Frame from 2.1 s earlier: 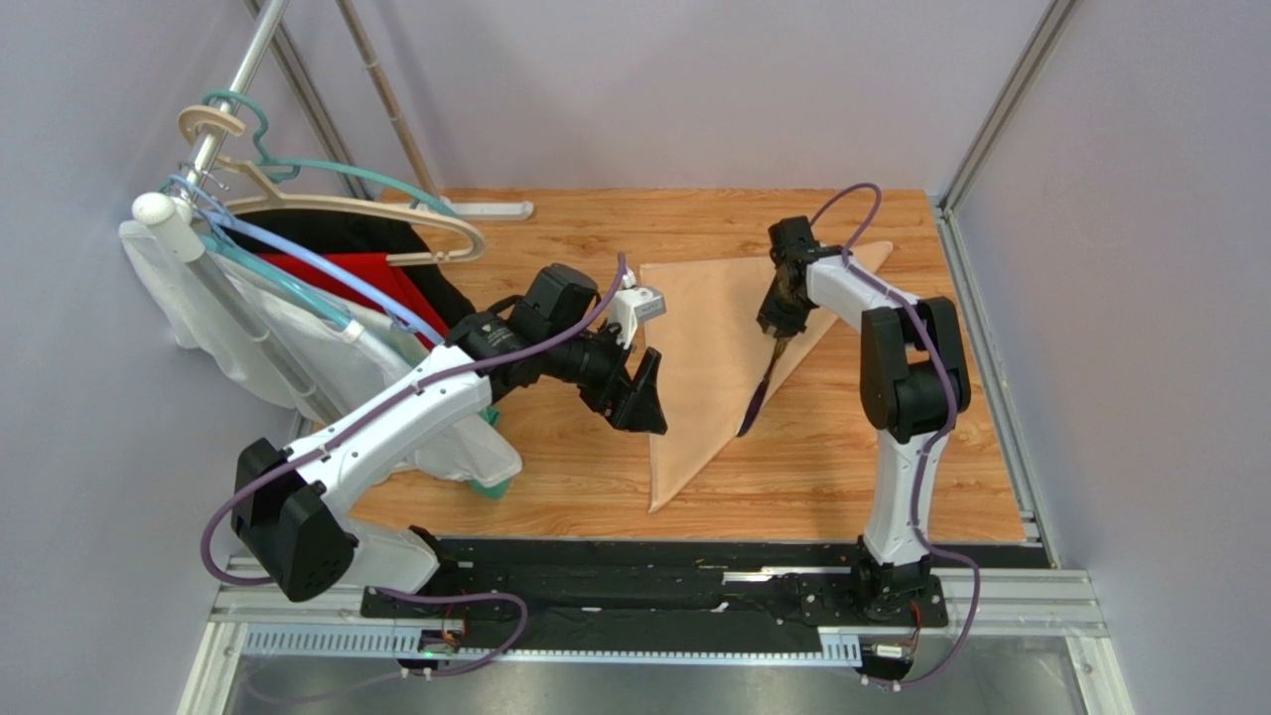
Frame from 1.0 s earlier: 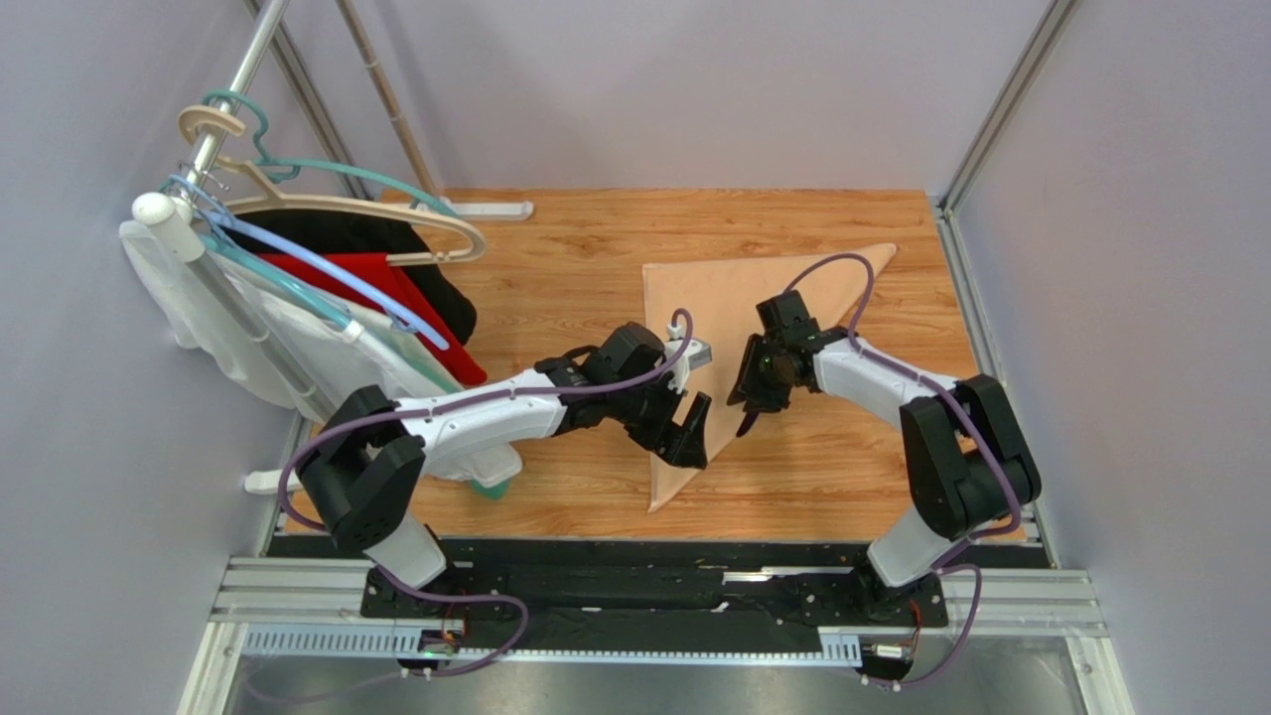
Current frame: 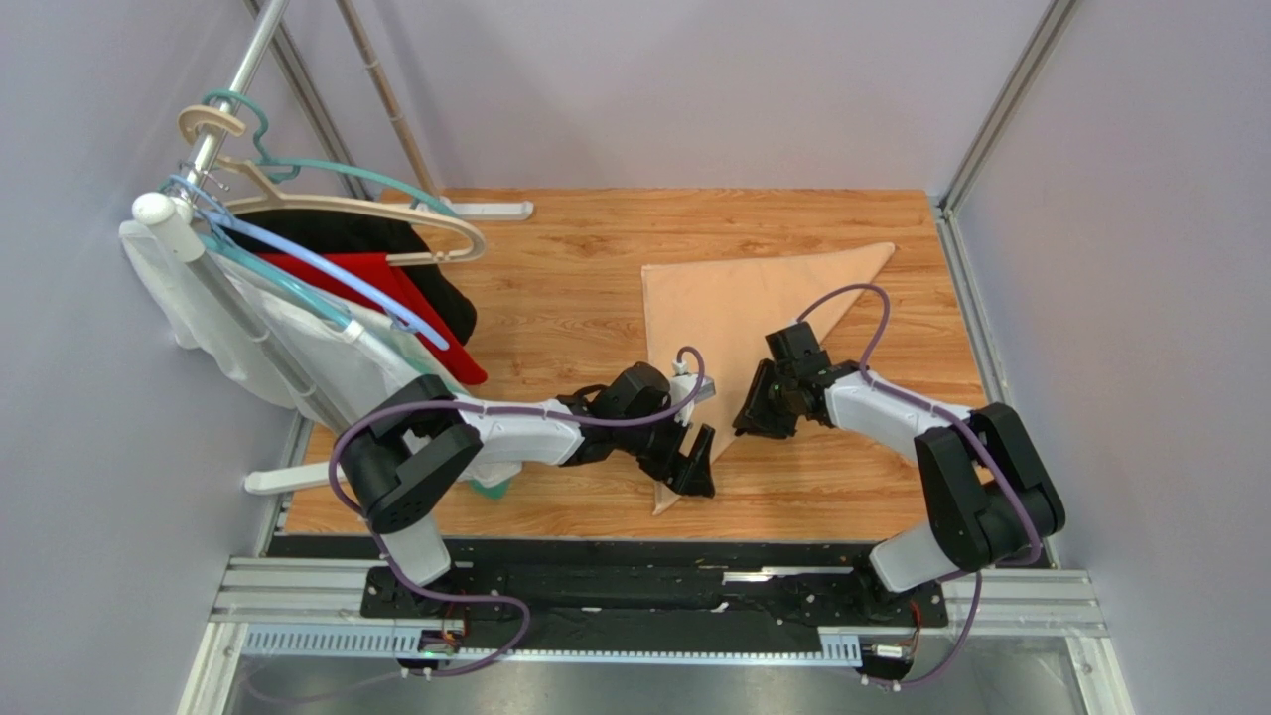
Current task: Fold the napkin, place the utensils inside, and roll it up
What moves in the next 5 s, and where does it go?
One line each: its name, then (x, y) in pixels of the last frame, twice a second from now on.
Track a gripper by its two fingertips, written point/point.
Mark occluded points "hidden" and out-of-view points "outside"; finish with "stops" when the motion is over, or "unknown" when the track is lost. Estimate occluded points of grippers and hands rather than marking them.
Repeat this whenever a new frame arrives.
purple metallic knife: (761, 391) (759, 391) (757, 391) (757, 391) (757, 391) (757, 390) (757, 389) (760, 388) (766, 384) (778, 373) (784, 367)
robot's right gripper: (736, 423)/(749, 430) (735, 415)/(748, 422) (739, 397)/(752, 403) (776, 341)/(789, 347) (776, 350)/(789, 355) (784, 352)/(795, 357) (787, 347)/(797, 350) (790, 349)/(799, 352) (802, 347)/(806, 348) (814, 339)/(817, 340) (817, 334)/(821, 335)

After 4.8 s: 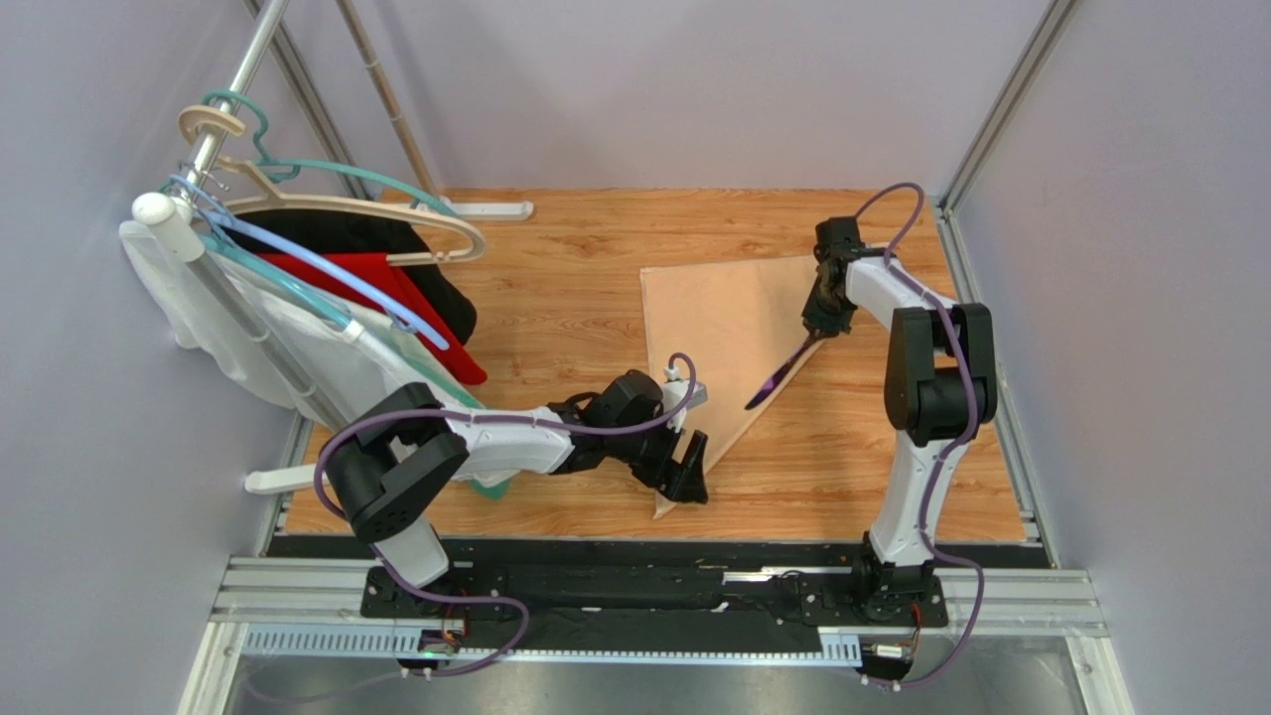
robot's left gripper: (678, 479)/(707, 500) (679, 479)/(708, 499) (679, 479)/(709, 499) (675, 481)/(705, 501) (654, 452)/(687, 479) (613, 395)/(647, 422) (601, 391)/(634, 414) (594, 395)/(628, 414) (588, 386)/(622, 400) stops
robot's right gripper: (819, 335)/(822, 336) (815, 334)/(819, 335) (810, 334)/(814, 335) (803, 336)/(809, 338) (800, 298)/(820, 304) (750, 405)/(769, 402) (664, 506)/(677, 492) (645, 521)/(657, 505) (646, 521)/(658, 505) (648, 530)/(660, 514) (655, 526)/(669, 510)

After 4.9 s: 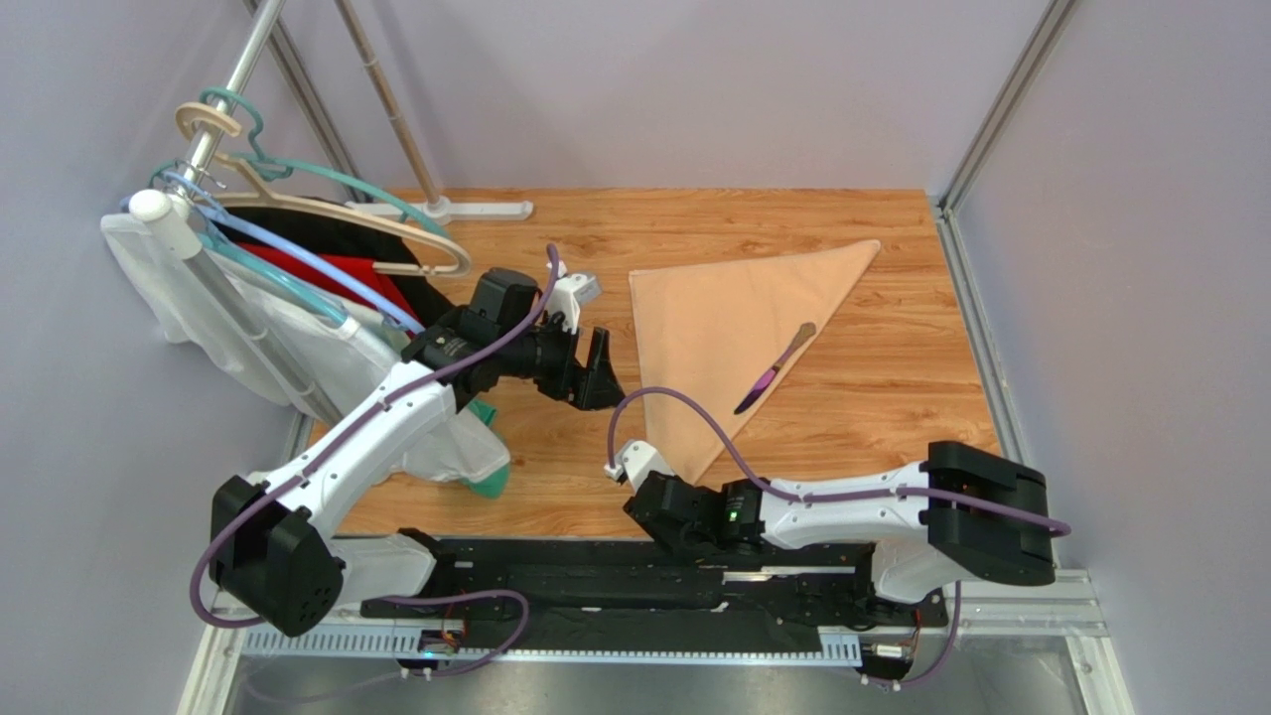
robot's right gripper: (655, 527)/(669, 511) (651, 524)/(665, 506) (646, 525)/(658, 509) (644, 517)/(644, 517) (644, 524)/(644, 524) (680, 461)/(680, 461) (718, 421)/(718, 421) (750, 393)/(750, 393) (775, 375)/(775, 375) (791, 371)/(791, 371) (772, 366)/(772, 366)

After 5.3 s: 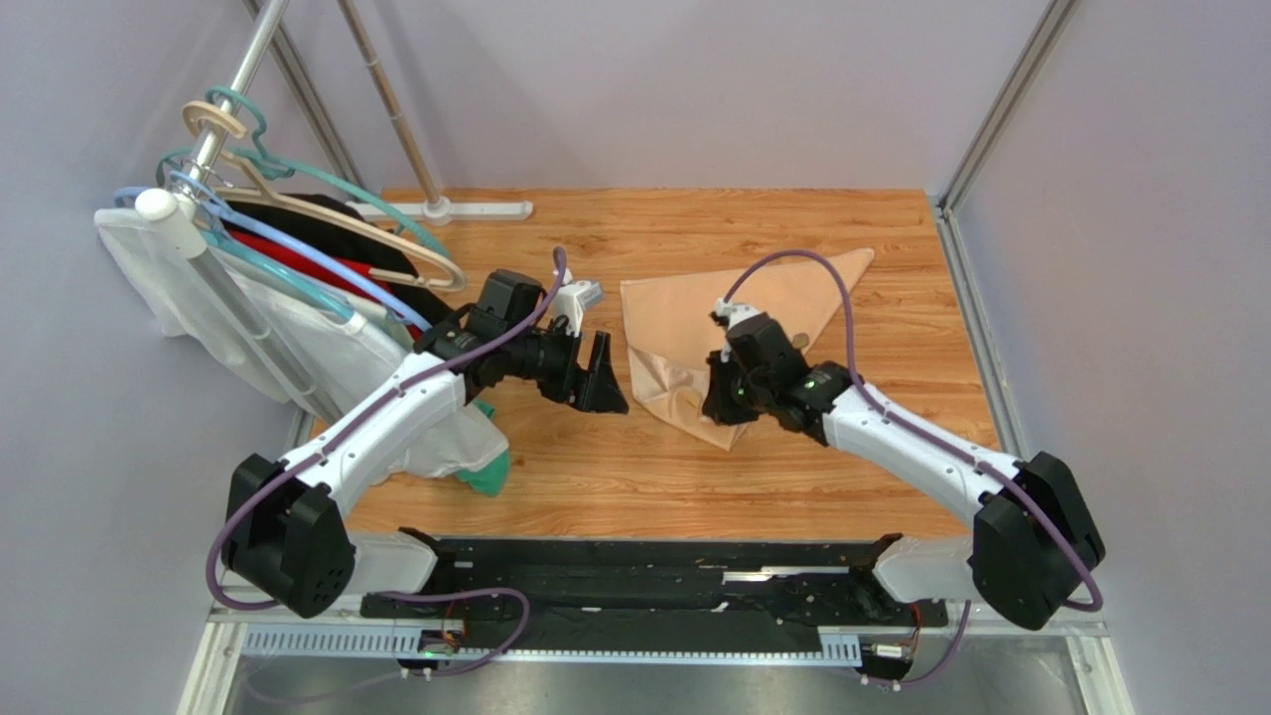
robot's right gripper: (706, 412)/(706, 412) (653, 483)/(653, 483) (641, 517)/(641, 517) (646, 527)/(668, 514) (628, 547)/(643, 523) (630, 548)/(643, 525) (639, 546)/(651, 525) (641, 530)/(641, 530) (654, 508)/(654, 508) (698, 437)/(698, 437) (739, 398)/(739, 398)

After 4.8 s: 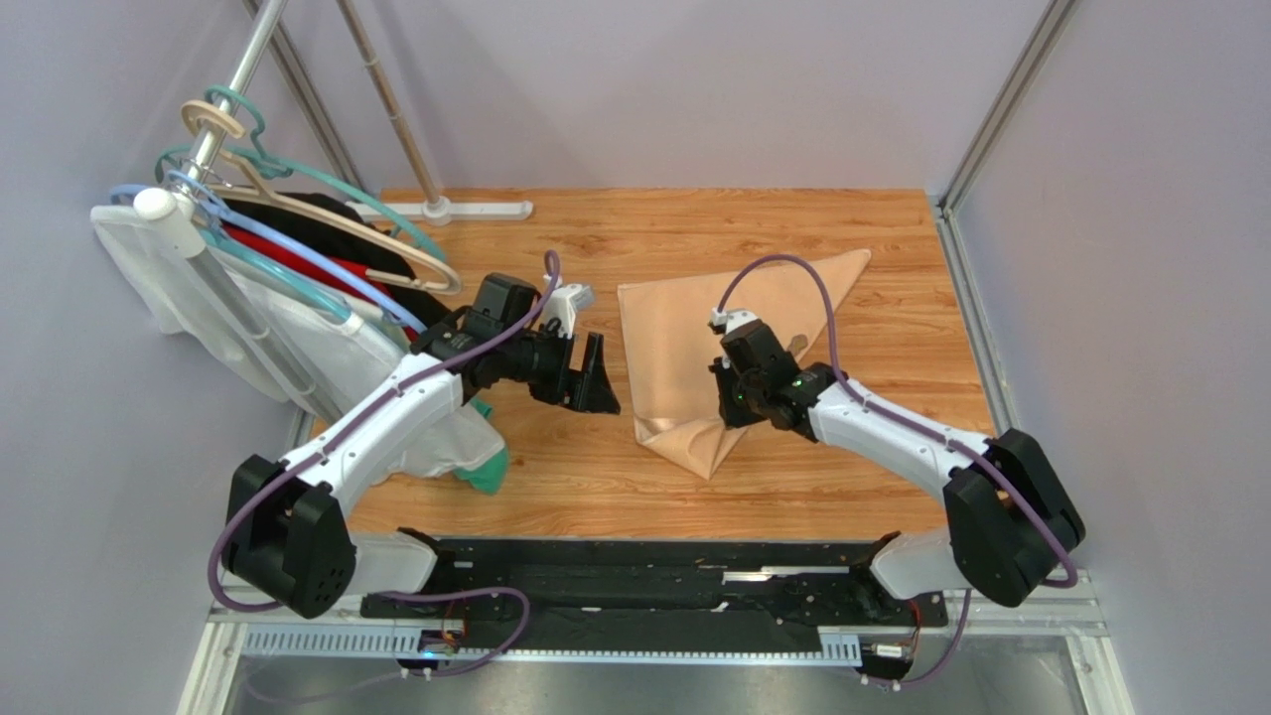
robot's right gripper: (726, 411)/(726, 411) (766, 381)/(766, 381) (792, 355)/(792, 355) (805, 351)/(805, 351) (812, 345)/(812, 345) (809, 336)/(809, 336) (811, 331)/(811, 331) (808, 325)/(833, 326) (727, 315)/(750, 308) (661, 356)/(676, 346) (649, 357)/(661, 346)

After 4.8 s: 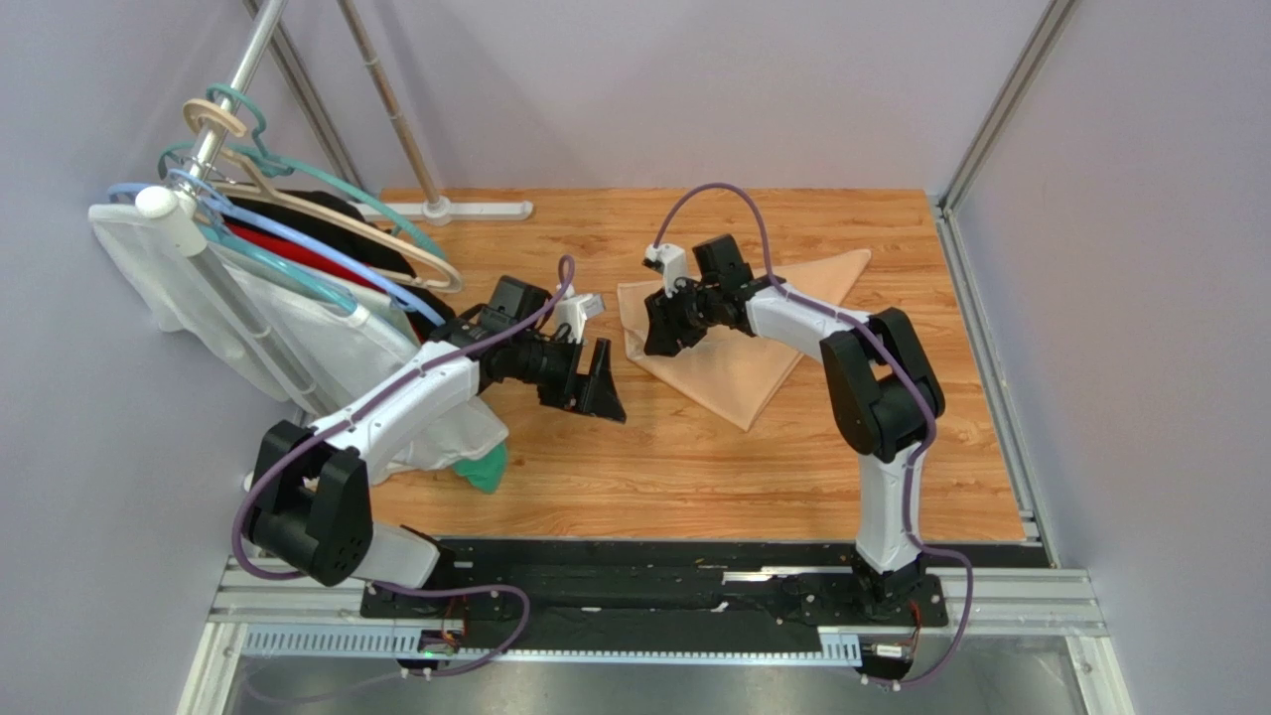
robot's right gripper: (649, 350)/(662, 339) (648, 358)/(659, 347) (649, 356)/(655, 351) (651, 359)/(655, 355) (655, 363)/(655, 362) (656, 353)/(656, 353) (665, 340)/(665, 340) (676, 327)/(676, 327) (684, 318)/(684, 318) (672, 313)/(695, 299) (704, 359)/(724, 349)

